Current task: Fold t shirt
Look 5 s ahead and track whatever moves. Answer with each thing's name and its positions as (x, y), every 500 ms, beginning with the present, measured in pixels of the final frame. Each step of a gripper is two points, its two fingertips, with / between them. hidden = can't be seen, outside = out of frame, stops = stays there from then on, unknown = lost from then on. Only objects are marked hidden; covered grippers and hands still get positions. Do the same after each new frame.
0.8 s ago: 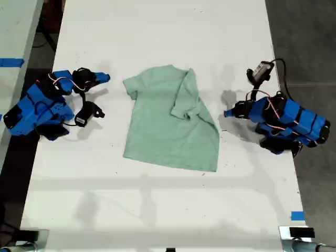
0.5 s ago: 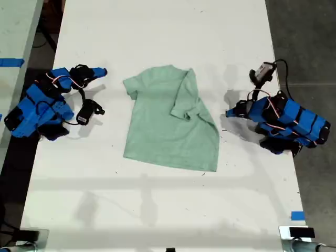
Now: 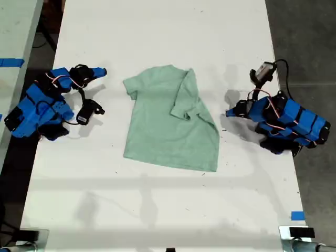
robot's left gripper: (106, 70)/(106, 70) (119, 65)/(120, 74) (131, 76)/(131, 82) (140, 69)/(140, 69) (173, 80)/(173, 80) (165, 60)/(165, 67) (114, 51)/(114, 51) (111, 71)/(111, 71) stops

